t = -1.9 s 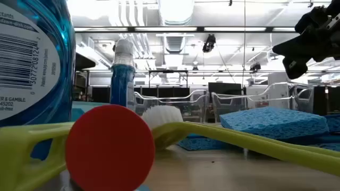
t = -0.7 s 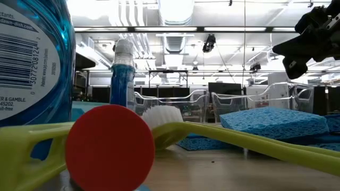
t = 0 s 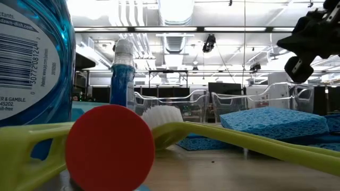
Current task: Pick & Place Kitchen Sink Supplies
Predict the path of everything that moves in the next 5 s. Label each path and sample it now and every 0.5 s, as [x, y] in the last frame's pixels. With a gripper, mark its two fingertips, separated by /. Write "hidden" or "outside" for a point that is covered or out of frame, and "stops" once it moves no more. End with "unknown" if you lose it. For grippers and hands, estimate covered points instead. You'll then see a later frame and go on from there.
blue cellulose sponge: [325, 125] [325, 125] [325, 125] [325, 125] [325, 126] [321, 117] [316, 113] stops
blue cellulose sponge: [274, 123] [274, 123] [274, 123] [274, 123] [274, 122] [273, 118] [265, 114] [261, 114] stops
clear plastic bin: [263, 105] [287, 105] [295, 105] stops
robot's right gripper: [278, 45]/[278, 45] [280, 38]/[279, 41] [275, 12]/[270, 22] [325, 49]/[319, 60] outside outside outside [333, 89]/[333, 89] outside outside outside

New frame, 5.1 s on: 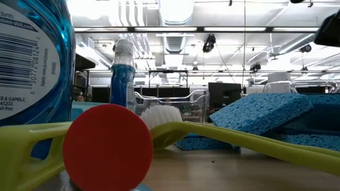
blue cellulose sponge: [314, 112] [314, 114] [317, 123] [315, 122] [313, 120] [310, 115] [299, 69] [288, 65] [278, 61] [277, 63] [291, 83]
blue cellulose sponge: [261, 114] [260, 114] [266, 127] stops
robot's right gripper: outside outside/[331, 89] outside outside/[322, 110] outside/[320, 116] [332, 111]/[332, 110] [314, 55]/[314, 55] [288, 17]/[288, 17] [263, 18]/[263, 18] [280, 53]/[280, 53] [293, 74]/[293, 74]

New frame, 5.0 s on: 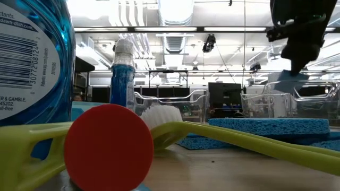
blue cellulose sponge: [291, 83] [288, 94] [285, 112] [284, 123] stops
blue cellulose sponge: [269, 126] [269, 126] [269, 126] [269, 126] [269, 126] [269, 126] [267, 127] [265, 126] [260, 112] [260, 80] [270, 50]
robot's right gripper: [293, 74]/[293, 74] [289, 87]/[289, 87] [286, 87]/[288, 84] [260, 54]/[260, 57] outside [318, 51]/[279, 58] [311, 129]/[278, 115] [287, 133]/[271, 123] [277, 128]/[277, 128] [262, 74]/[262, 74] [269, 44]/[269, 44]

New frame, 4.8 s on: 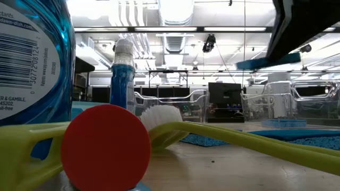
blue cellulose sponge: [268, 61] [273, 33] [285, 56] [278, 81] [278, 95] [280, 102] [275, 99] [275, 103] [275, 107] [275, 109] [274, 115]
clear plastic bin: [295, 105] [295, 105] [295, 105] [295, 105] [295, 105] [285, 105] stops
robot's right gripper: [270, 58]/[270, 58] [270, 25]/[270, 25] [278, 50]/[278, 50] [270, 75]/[270, 75] [269, 92]/[269, 92] [279, 100]/[279, 100] [269, 92]/[269, 92] [266, 90]/[266, 90] [268, 98]/[268, 98] [266, 101]/[266, 101] [259, 96]/[263, 95]

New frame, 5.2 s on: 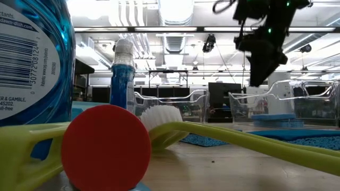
blue sponge with scouring pad: [302, 140] [302, 140] [302, 140] [298, 140] [295, 140] [287, 115] [277, 74] [273, 42] [273, 62] [272, 73] [269, 79]
robot's right gripper: [252, 87]/[256, 87] [262, 57]/[260, 60] [327, 16]/[312, 27] [338, 108]/[311, 109] [330, 160]/[305, 151] [310, 132]/[310, 132] [286, 65]/[286, 65] [277, 37]/[277, 37] [275, 58]/[275, 58] [274, 72]/[274, 72] [268, 77]/[268, 77]

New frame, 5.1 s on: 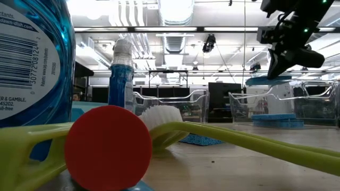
blue sponge with scouring pad: [268, 81] [271, 89] [273, 97] [275, 103] [277, 109] [278, 112] stops
robot's right gripper: [269, 79]/[269, 79] [271, 89]/[271, 89] [274, 97]/[274, 97] [275, 99]/[275, 99] [275, 99]/[271, 96] [264, 77]/[260, 75] [254, 49]/[247, 49] [240, 68]/[224, 66] [236, 127]/[213, 114] [224, 140]/[207, 127] [221, 140]/[214, 134]

